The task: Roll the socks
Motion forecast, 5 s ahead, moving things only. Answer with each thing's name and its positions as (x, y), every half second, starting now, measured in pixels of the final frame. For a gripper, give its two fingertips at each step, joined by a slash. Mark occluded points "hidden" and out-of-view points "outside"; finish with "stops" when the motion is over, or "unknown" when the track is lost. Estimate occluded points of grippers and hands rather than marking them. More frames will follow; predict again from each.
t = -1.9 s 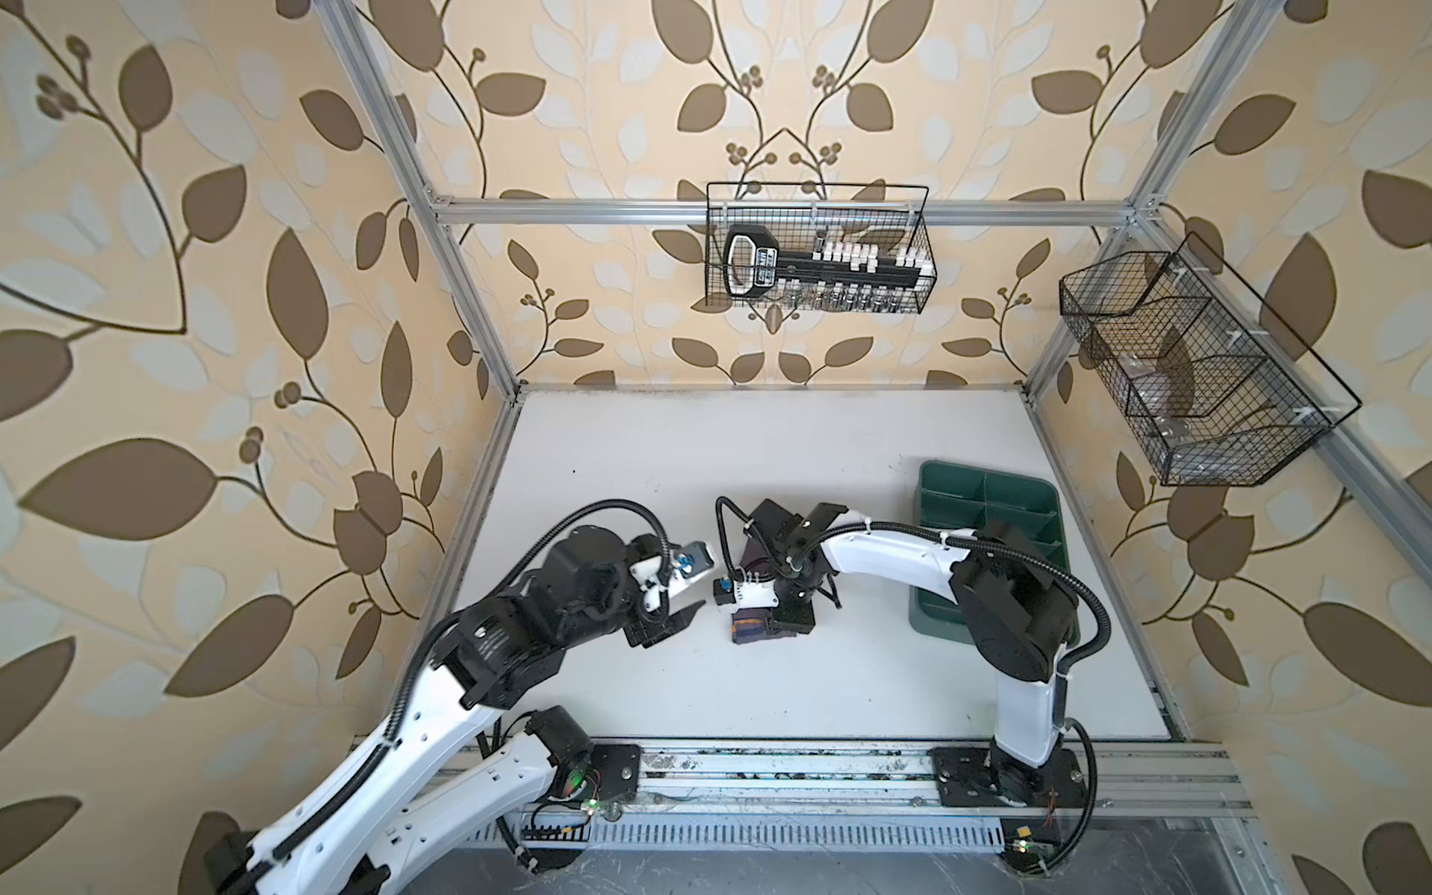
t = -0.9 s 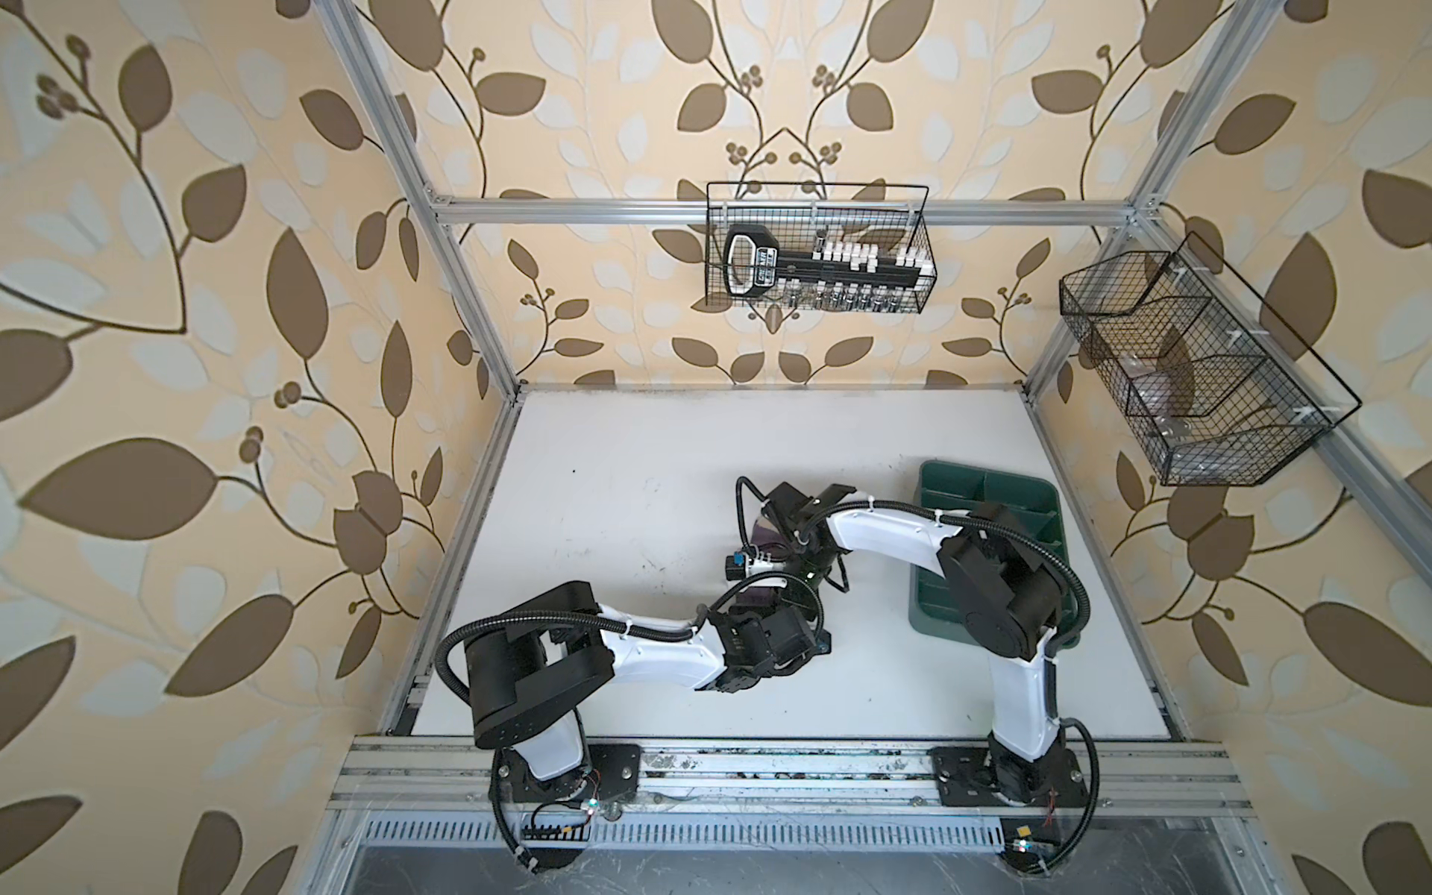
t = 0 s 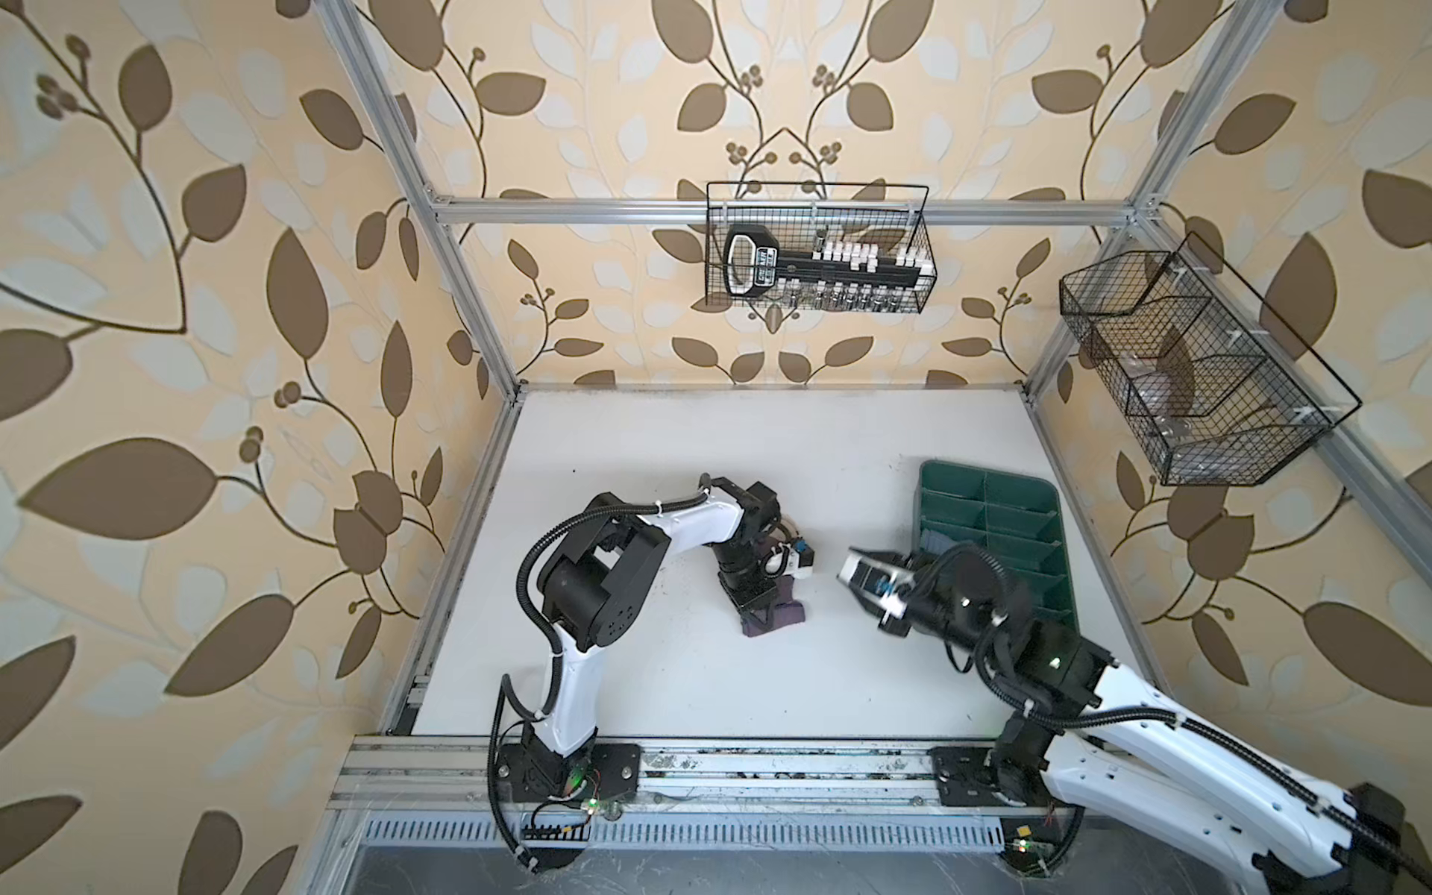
robot's left gripper: (764, 623)/(766, 627) (763, 622)/(766, 624) (763, 619)/(765, 621) (762, 619)/(765, 621) (750, 592)/(764, 604) (669, 507)/(704, 539) (734, 606)/(744, 651) (755, 617)/(759, 648) (761, 634)/(761, 635) (753, 621)/(753, 621) (755, 608)/(755, 609)
robot's right gripper: (839, 576)/(851, 551) (785, 637)/(783, 609) (780, 617)/(779, 598) (784, 611)/(783, 601) (790, 616)/(790, 613) (794, 628)/(794, 624) (793, 622)/(794, 620) (793, 620)/(793, 618) (793, 616)/(794, 611) (842, 546)/(854, 530) (834, 618)/(842, 580)

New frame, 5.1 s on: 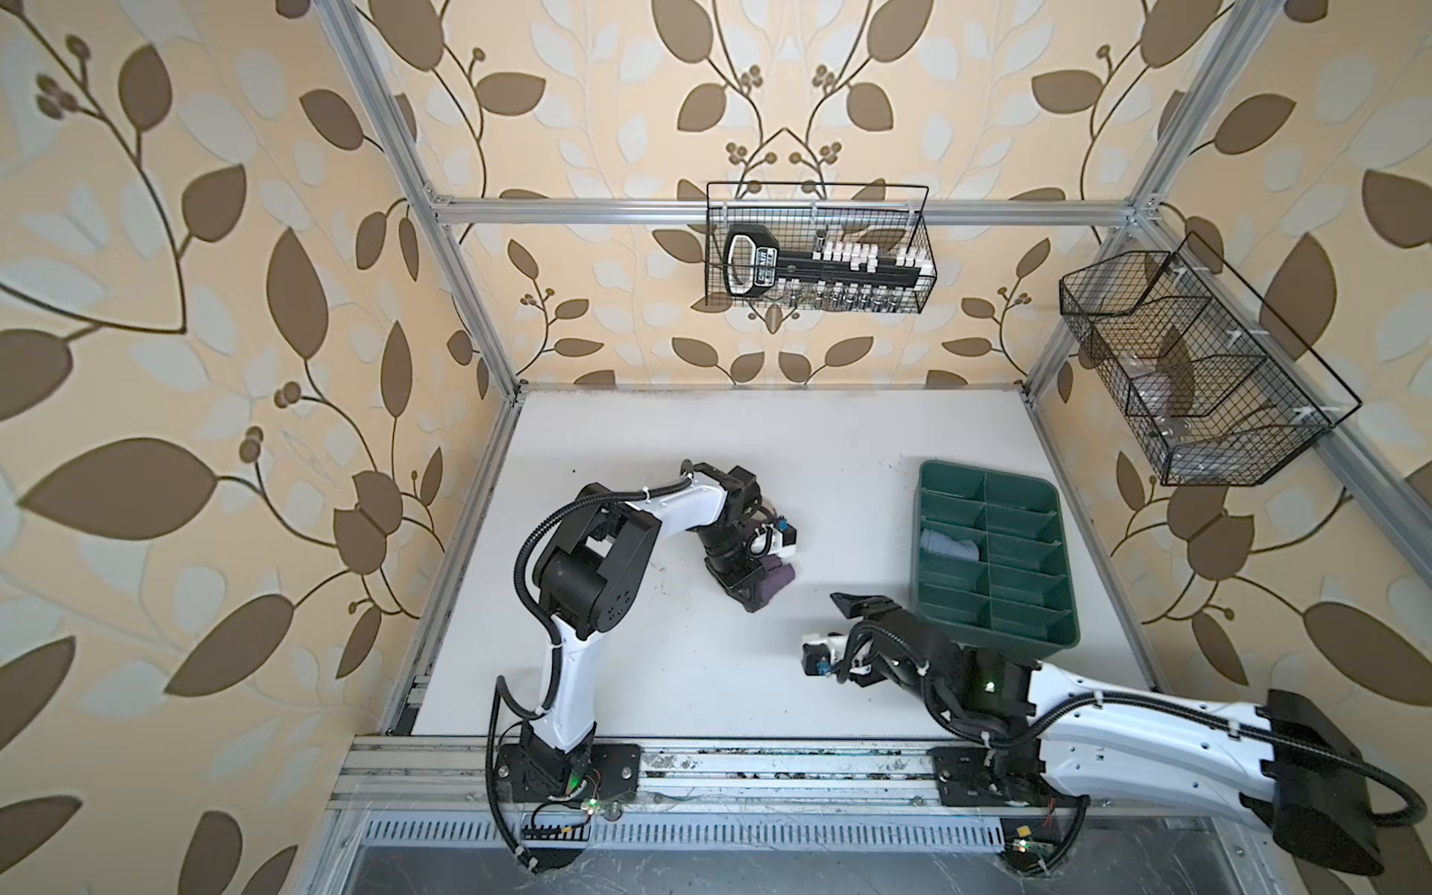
purple sock with beige toe: (763, 564) (763, 559) (764, 560) (769, 567) (779, 592) (779, 584) (779, 582) (781, 582) (779, 575) stops
robot's left gripper: (754, 605)/(754, 605) (753, 601)/(753, 601) (753, 601)/(753, 601) (717, 536)/(732, 549) (693, 536)/(710, 574) (750, 616)/(750, 654) (760, 615)/(761, 632) (765, 618)/(766, 622) (767, 604)/(769, 607) stops
robot's right gripper: (832, 632)/(834, 595) (775, 606)/(770, 574) (771, 585)/(770, 582) (792, 611)/(791, 608) (788, 625)/(788, 622) (785, 626)/(786, 623) (784, 626)/(785, 624) (811, 572)/(818, 555) (830, 580)/(838, 554) (795, 617)/(793, 588) (785, 594)/(785, 591)

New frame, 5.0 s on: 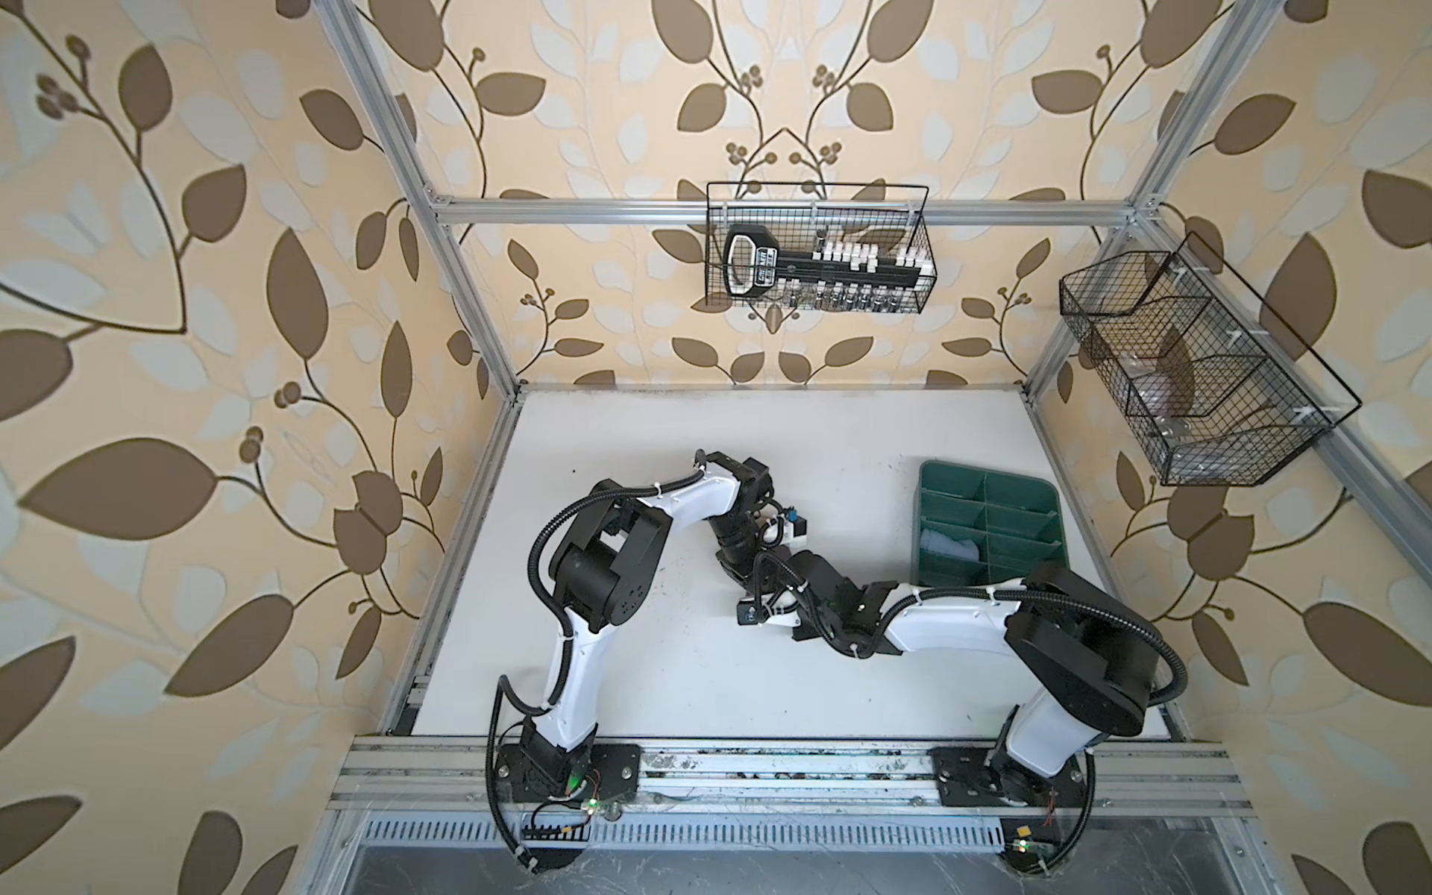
purple sock with beige toe: (774, 571) (774, 595) (774, 604) hidden hidden hidden (763, 586) (763, 581) (763, 580) (766, 589) (774, 613)
robot's left gripper: (764, 597)/(770, 602) (701, 533)/(714, 545) (691, 566)/(708, 600) (744, 614)/(747, 650) (759, 631)/(760, 640) (763, 634)/(763, 636) (751, 606)/(751, 608) (753, 601)/(754, 602) (753, 601)/(753, 602) (751, 597)/(752, 599) (705, 526)/(720, 545)
robot's right gripper: (785, 594)/(785, 591) (792, 629)/(792, 625) (781, 628)/(781, 625) (781, 629)/(781, 624) (780, 627)/(781, 622) (783, 622)/(785, 607) (842, 545)/(852, 530) (807, 609)/(814, 577) (770, 608)/(765, 577) (766, 589)/(766, 587) (792, 627)/(792, 623)

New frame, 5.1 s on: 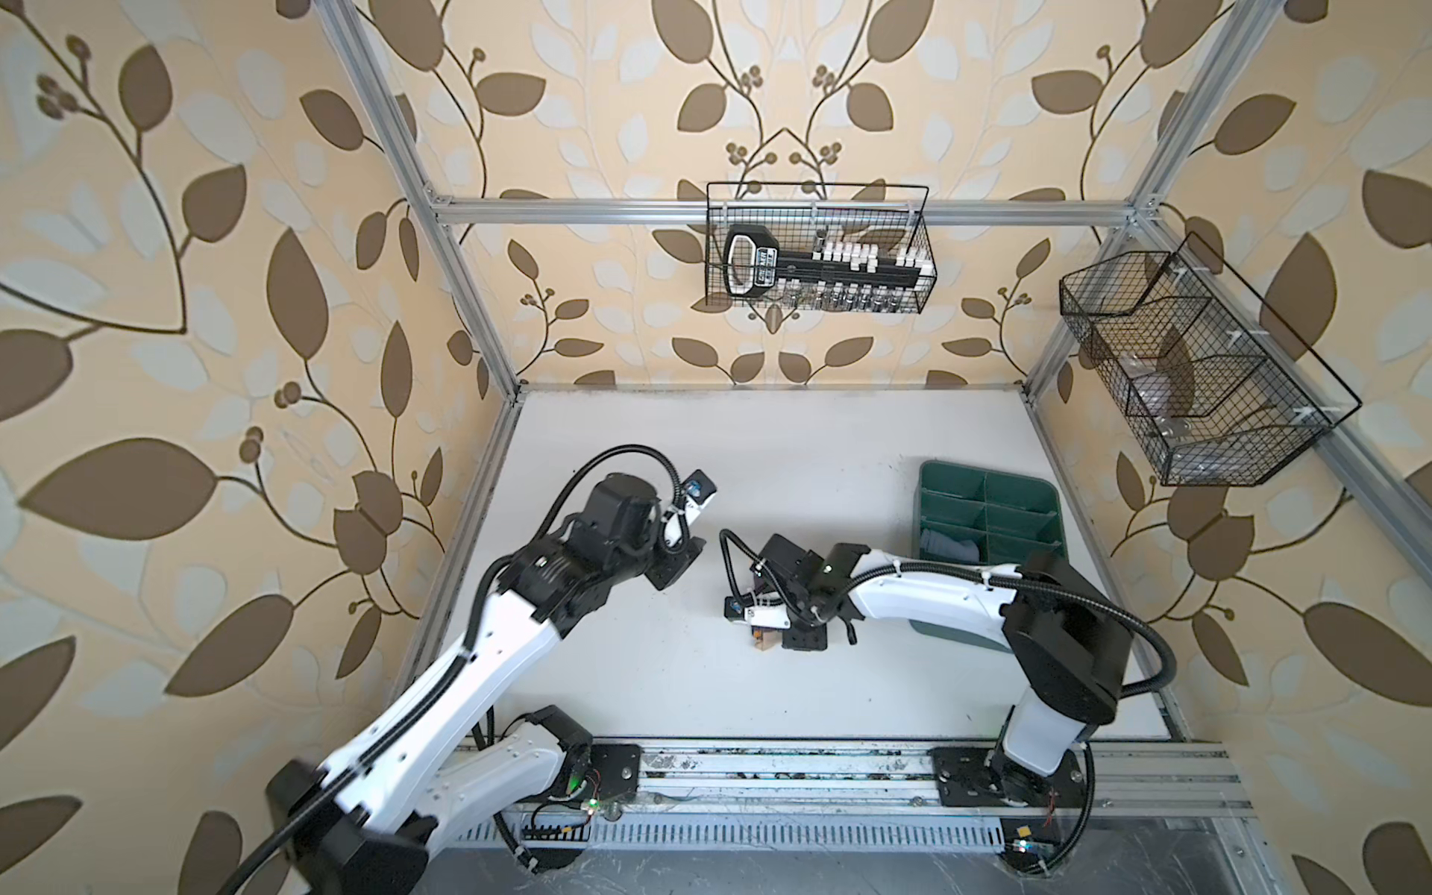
purple sock with beige toe: (776, 620) (776, 608) (776, 603) hidden hidden (781, 593) (778, 585) (777, 581) (776, 580) (783, 584) (794, 593)
robot's left gripper: (677, 515)/(702, 543) (667, 547)/(703, 605) (740, 613)/(744, 667) (755, 601)/(758, 637) (763, 622)/(764, 627) (758, 595)/(760, 599) (769, 596)/(772, 599) (771, 597)/(774, 599) (773, 597)/(776, 599) (756, 583)/(773, 594) (674, 502)/(700, 527)
robot's right gripper: (788, 629)/(788, 626) (777, 627)/(777, 624) (777, 625)/(778, 623) (777, 625)/(778, 623) (783, 623)/(784, 619) (853, 510)/(860, 503) (860, 562)/(875, 540) (810, 624)/(806, 585) (794, 596)/(793, 581) (796, 600)/(796, 595) (800, 624)/(800, 619)

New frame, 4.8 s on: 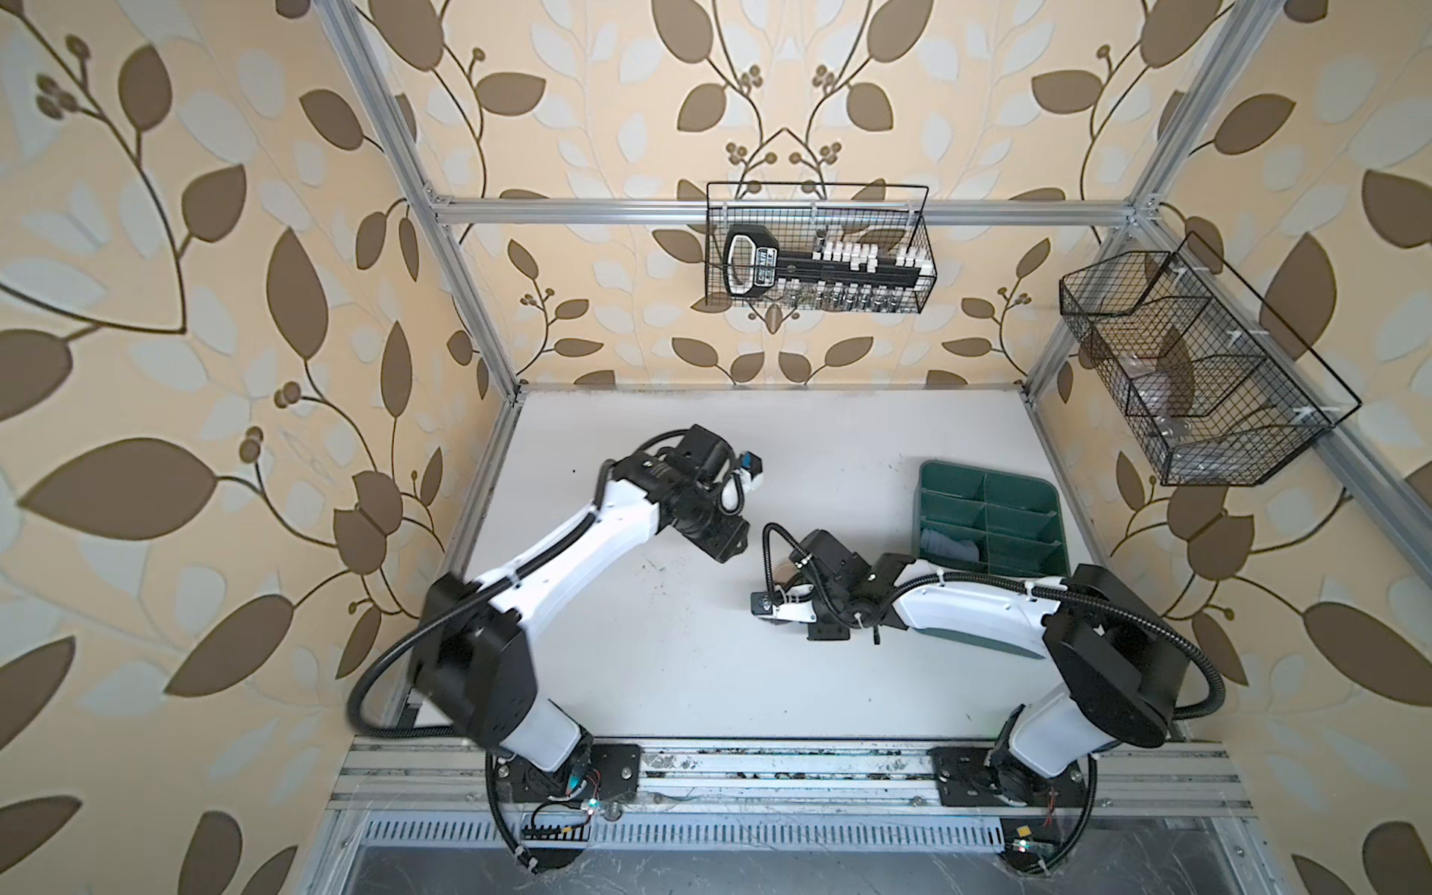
purple sock with beige toe: (790, 588) (800, 598) hidden hidden (781, 620) (775, 616) (772, 615) (766, 619) (759, 624) (752, 618) hidden
robot's left gripper: (722, 532)/(743, 548) (711, 545)/(724, 589) (777, 602)/(774, 640) (779, 611)/(779, 614) (772, 627)/(773, 629) (766, 626)/(768, 628) (767, 626)/(769, 628) (766, 625)/(768, 626) (724, 566)/(739, 580) (659, 538)/(685, 577) (744, 612)/(745, 652)
robot's right gripper: (801, 614)/(801, 609) (798, 620)/(799, 616) (800, 618)/(800, 613) (800, 614)/(800, 606) (845, 531)/(862, 510) (834, 607)/(840, 575) (804, 640)/(799, 610) (790, 611)/(789, 606) (785, 629)/(785, 625) (773, 628)/(774, 624) (775, 623)/(775, 620)

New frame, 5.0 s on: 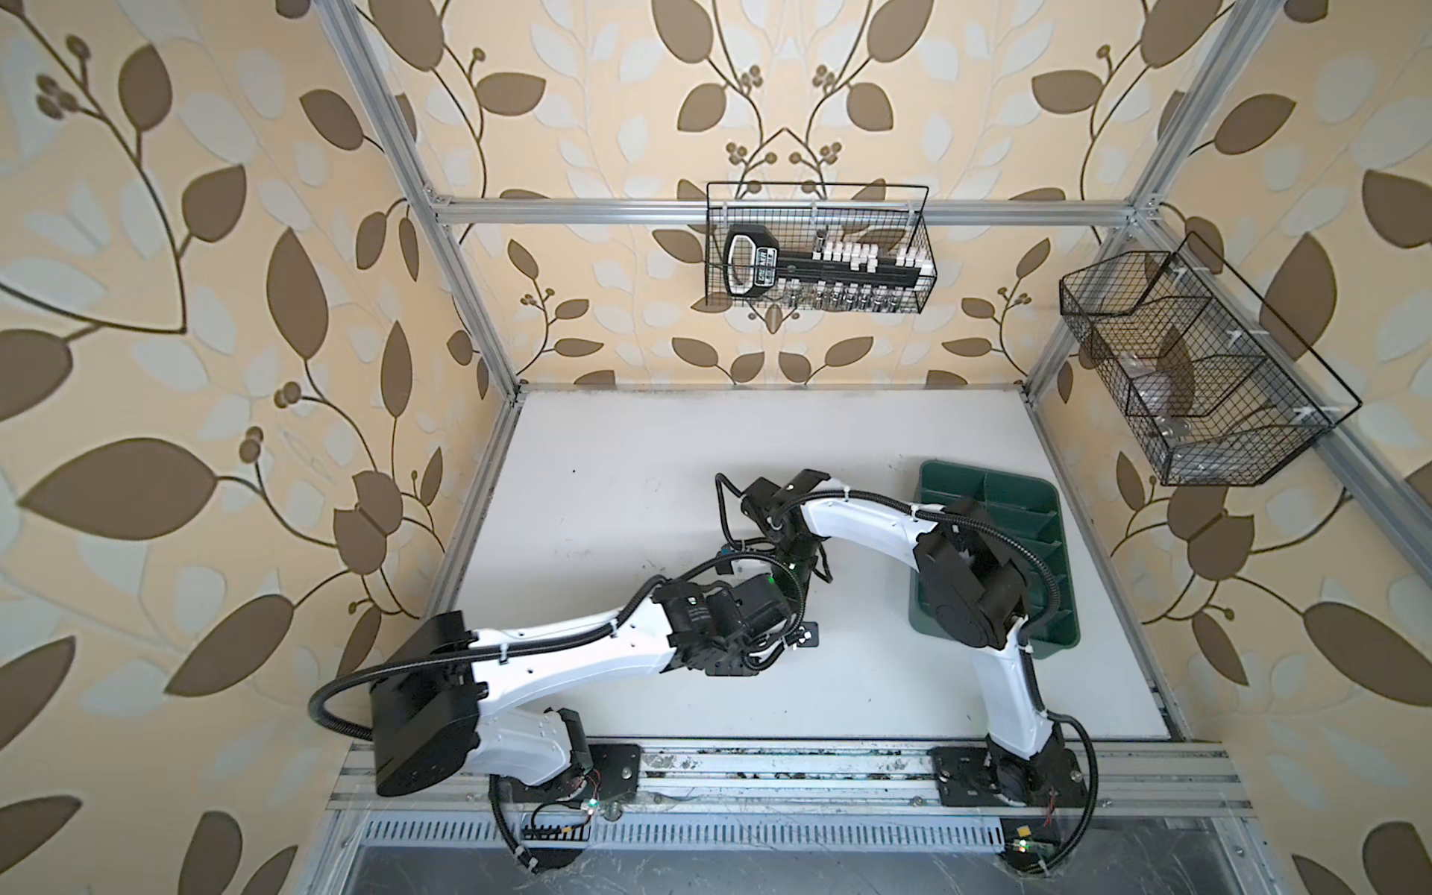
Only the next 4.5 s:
purple sock with beige toe: hidden hidden hidden (770, 610) (770, 596) (766, 591) (754, 578) (725, 568) (747, 525) (765, 516)
green compartment tray: (991, 553) (991, 553) (991, 553) (991, 553) (991, 553) (991, 553) (925, 529) (794, 508) stops
robot's left gripper: (744, 612)/(744, 652) (748, 604)/(748, 626) (762, 610)/(763, 617) (754, 611)/(756, 619) (756, 595)/(759, 604) (756, 595)/(759, 603) (744, 587)/(748, 596) (711, 578)/(716, 587) (715, 538)/(721, 546) (756, 518)/(762, 523)
robot's right gripper: (775, 623)/(775, 620) (776, 620)/(777, 618) (788, 597)/(790, 589) (885, 481)/(910, 466) (925, 522)/(949, 525) (905, 549)/(927, 549) (876, 547)/(881, 547) (741, 528)/(745, 529) (813, 477)/(840, 487) (957, 512)/(985, 526)

